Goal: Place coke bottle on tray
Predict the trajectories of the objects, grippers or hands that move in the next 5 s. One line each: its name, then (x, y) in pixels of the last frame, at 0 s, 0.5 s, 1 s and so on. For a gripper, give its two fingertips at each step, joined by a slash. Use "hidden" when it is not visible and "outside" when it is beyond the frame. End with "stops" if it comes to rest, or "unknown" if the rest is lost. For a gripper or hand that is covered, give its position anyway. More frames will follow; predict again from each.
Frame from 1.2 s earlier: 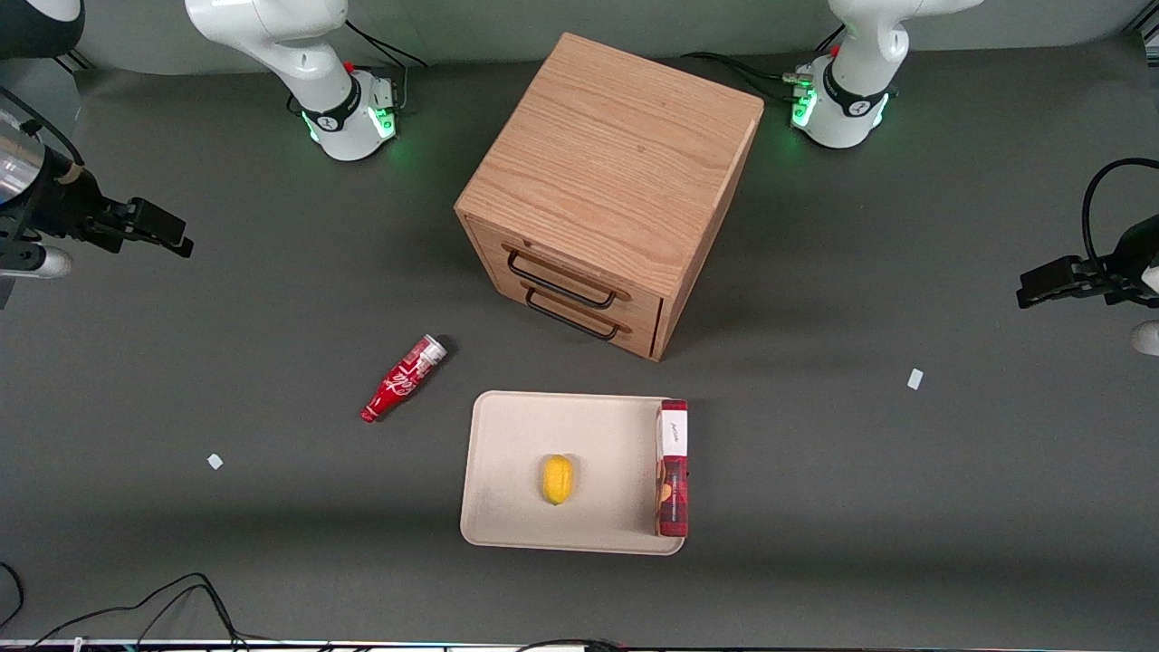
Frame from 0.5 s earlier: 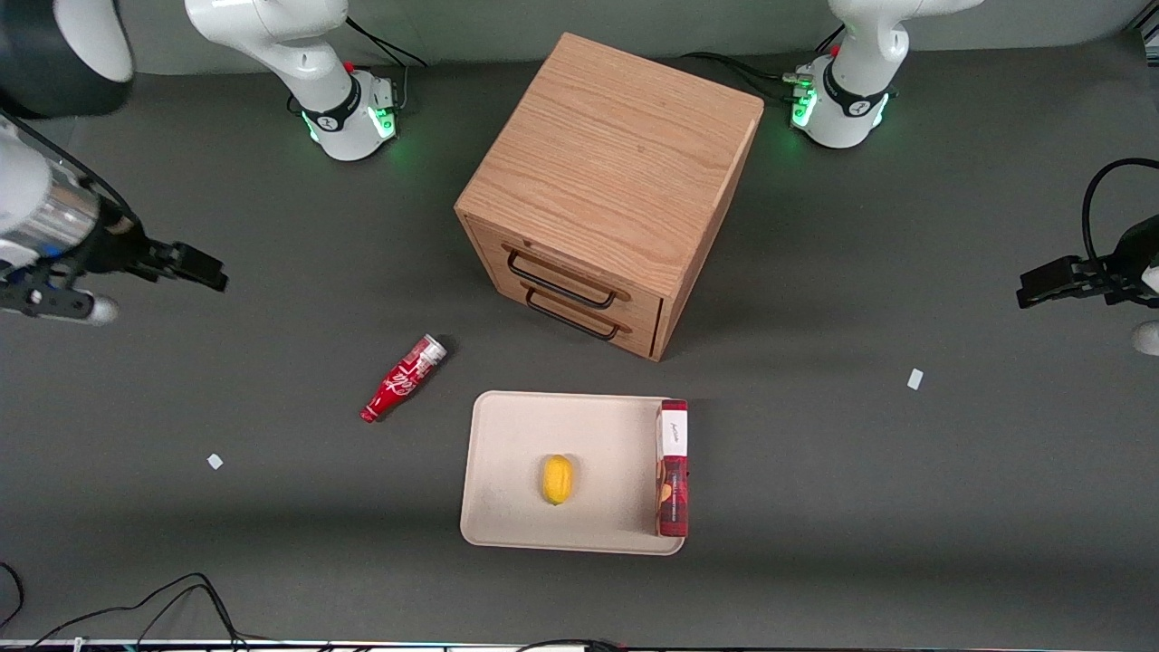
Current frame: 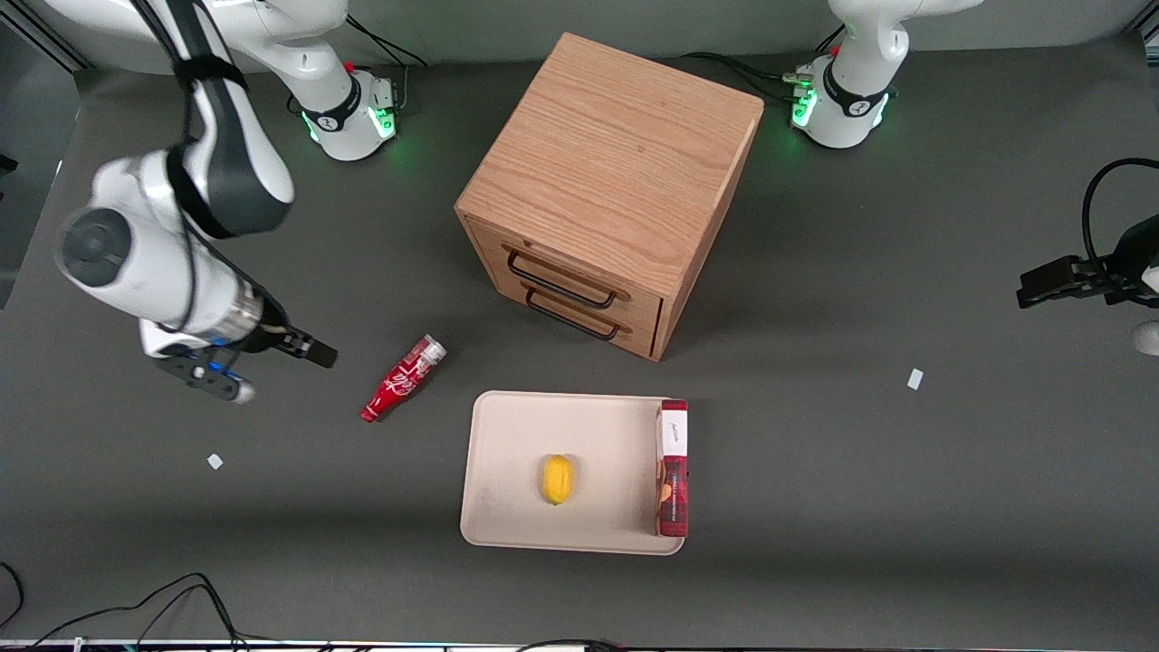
red coke bottle: (406, 377) (406, 377) (405, 377) (404, 377) (397, 380) (370, 392) (341, 410) (424, 451) (477, 478) (490, 473) (502, 471)
gripper: (285, 339)/(332, 361) (364, 348)/(398, 378) (385, 356)/(415, 385) (392, 365)/(415, 388) (395, 375)/(412, 392) (361, 385)/(384, 401) (324, 407)/(357, 414) (420, 466)/(454, 461) (465, 481)/(494, 477) (478, 472)/(506, 469) (469, 474)/(517, 470)

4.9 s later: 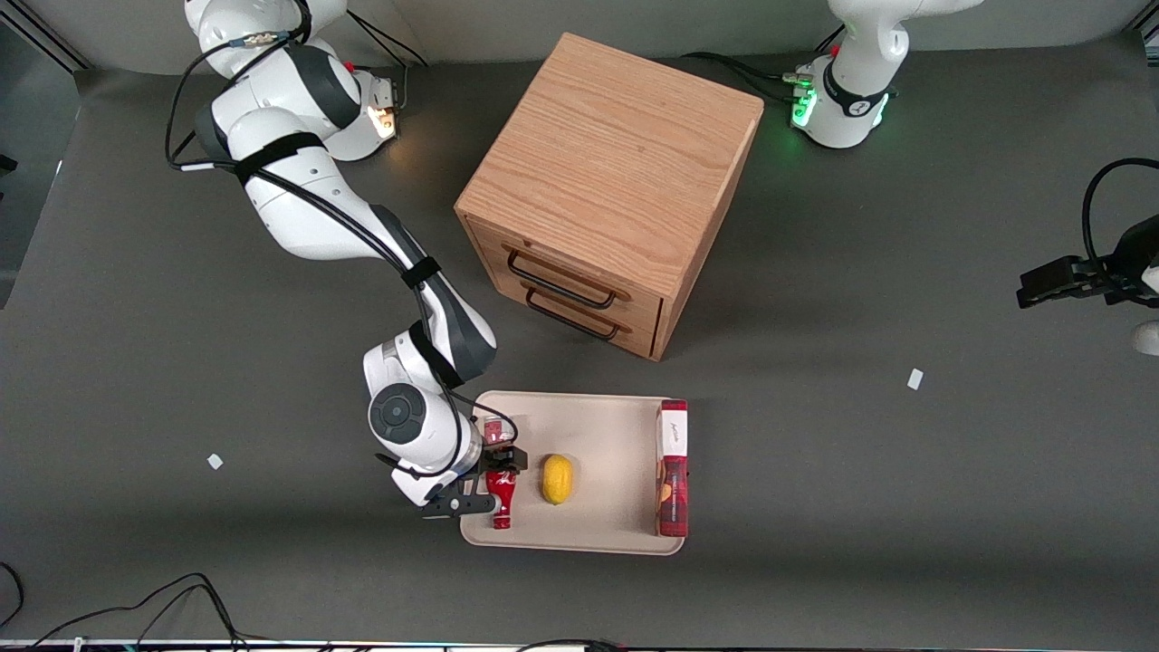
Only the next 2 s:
gripper: (469, 474)/(516, 470) (469, 477)/(517, 473) (419, 473)/(473, 473) (283, 389)/(340, 393) (191, 279)/(249, 285)

